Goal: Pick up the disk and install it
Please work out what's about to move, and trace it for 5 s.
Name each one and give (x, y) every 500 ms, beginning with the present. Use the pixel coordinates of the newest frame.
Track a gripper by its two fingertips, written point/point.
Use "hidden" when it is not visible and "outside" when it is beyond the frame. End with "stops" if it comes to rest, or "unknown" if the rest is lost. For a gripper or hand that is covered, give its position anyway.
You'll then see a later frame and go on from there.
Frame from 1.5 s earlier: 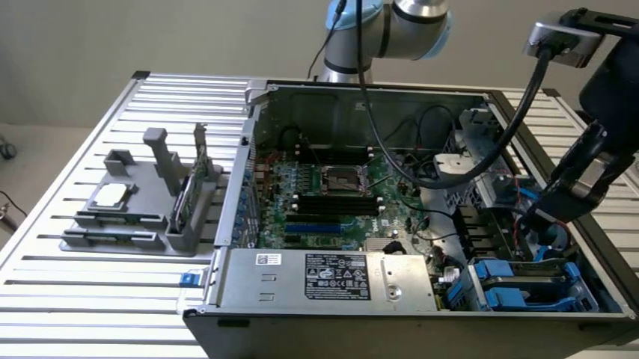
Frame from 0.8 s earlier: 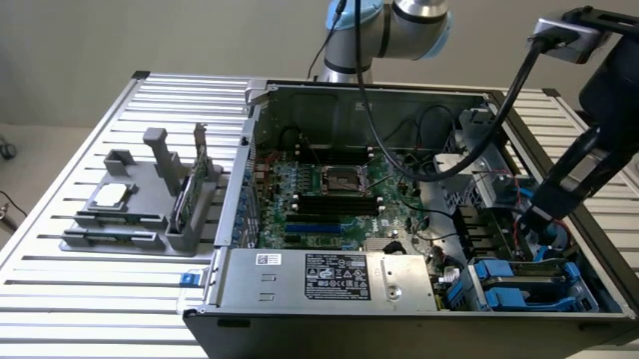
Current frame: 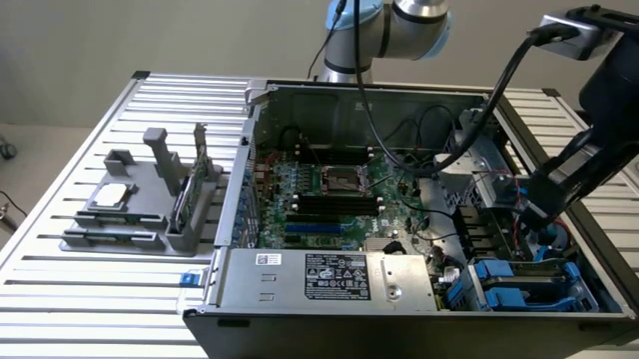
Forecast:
gripper: (538, 221)/(529, 227) (538, 221)/(528, 226) (538, 221)/(527, 225) (538, 221)/(527, 224) (539, 221)/(526, 224) (539, 222)/(526, 223) (539, 222)/(525, 222) (539, 221)/(525, 220) (539, 219)/(524, 218) (539, 217)/(525, 215) (542, 215)/(527, 213)

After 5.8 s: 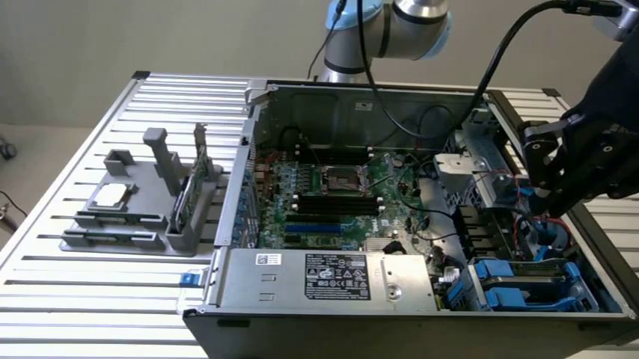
gripper: (549, 213)/(533, 211) (557, 213)/(542, 210) (563, 213)/(548, 211) (564, 215)/(549, 212) (563, 217)/(548, 214) (562, 220)/(547, 217) (564, 223)/(549, 219) (570, 225)/(554, 221) (574, 228)/(558, 224) (572, 232)/(556, 227) (570, 235)/(554, 230)

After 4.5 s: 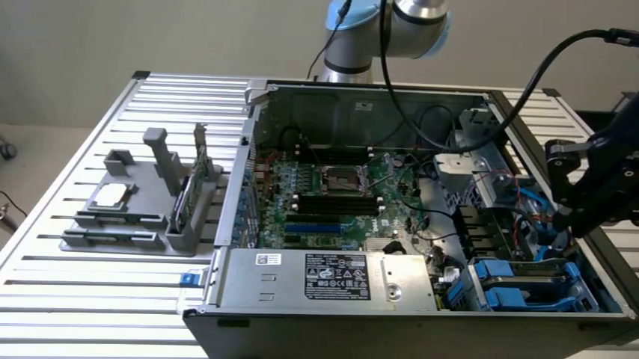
gripper: (572, 232)/(556, 227) (570, 235)/(554, 230) (570, 237)/(555, 232) (572, 239)/(556, 233) (573, 241)/(557, 235) (574, 244)/(558, 237) (574, 247)/(558, 239) (574, 252)/(558, 244) (574, 257)/(558, 248) (573, 261)/(558, 253) (573, 263)/(558, 254)

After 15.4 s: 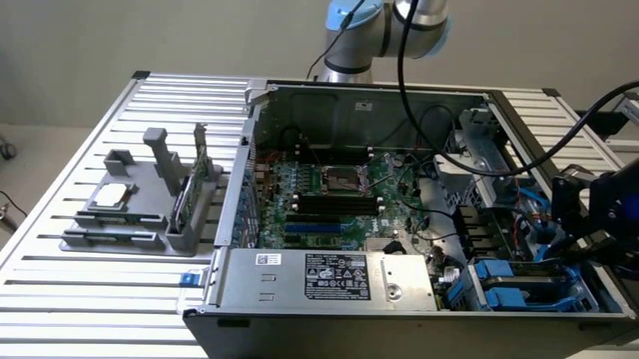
gripper: (568, 259)/(556, 248) (567, 259)/(555, 248) (566, 257)/(556, 248) (563, 254)/(557, 248) (560, 250)/(554, 244) (553, 245)/(547, 240) (544, 242)/(538, 236) (537, 237)/(531, 231) (533, 235)/(528, 229) (531, 238)/(525, 232) (528, 240)/(523, 234)

